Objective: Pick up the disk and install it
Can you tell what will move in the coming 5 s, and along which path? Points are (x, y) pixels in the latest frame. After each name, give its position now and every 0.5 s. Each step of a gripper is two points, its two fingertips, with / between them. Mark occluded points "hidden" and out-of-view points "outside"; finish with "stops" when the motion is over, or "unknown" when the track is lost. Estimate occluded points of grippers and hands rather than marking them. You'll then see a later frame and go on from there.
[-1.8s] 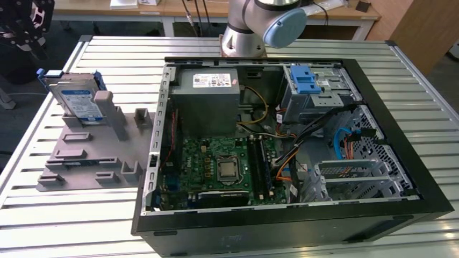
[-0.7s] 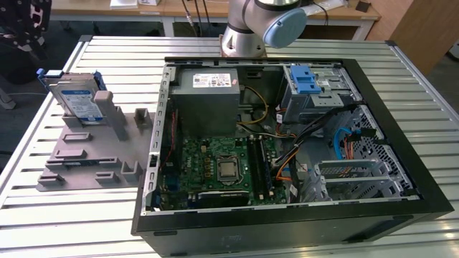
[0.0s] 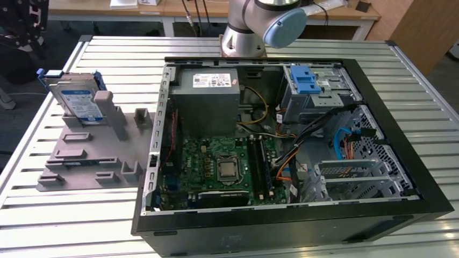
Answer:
gripper: (43, 61)/(43, 61) (43, 62)/(42, 62) (43, 62)/(42, 62) (45, 62)/(44, 63) (51, 58)/(43, 67) (54, 58)/(43, 71) (55, 60)/(45, 75) (55, 60)/(45, 75) (56, 61)/(47, 76) (56, 63)/(48, 77) (56, 65)/(48, 80)

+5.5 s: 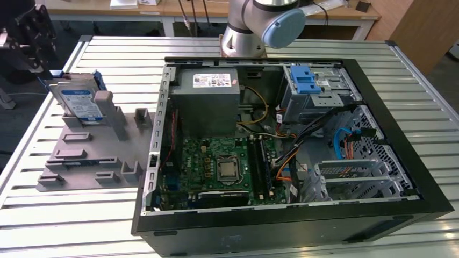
gripper: (57, 67)/(49, 81) (58, 68)/(50, 82) (58, 69)/(50, 83) (58, 70)/(51, 84) (59, 71)/(51, 85) (59, 72)/(52, 86) (60, 73)/(53, 87) (61, 74)/(54, 88) stops

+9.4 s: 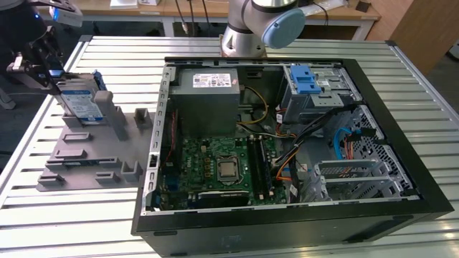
gripper: (64, 82)/(57, 96) (64, 83)/(58, 97) (64, 84)/(59, 95) (65, 82)/(60, 94) (65, 83)/(60, 94) (65, 84)/(60, 95) (64, 86)/(60, 95) (64, 86)/(60, 95) (63, 84)/(59, 93) (61, 82)/(57, 90) (59, 78)/(55, 87)

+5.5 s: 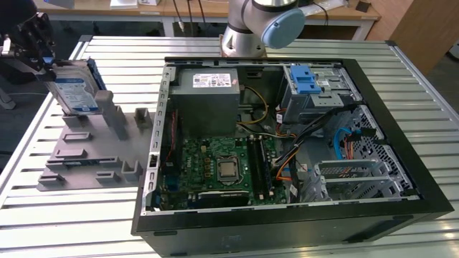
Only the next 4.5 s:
hard disk in blue caddy: (73, 86) (71, 83) (70, 80) (69, 77) (68, 75) (67, 72) (66, 70) (65, 67) (63, 63) (62, 60)
gripper: (56, 74)/(52, 83) (54, 70)/(49, 79) (51, 66)/(46, 75) (49, 63)/(44, 72) (48, 61)/(43, 70) (46, 57)/(40, 66) (43, 54)/(38, 62) (41, 51)/(36, 60) (39, 47)/(33, 56) (35, 41)/(29, 50)

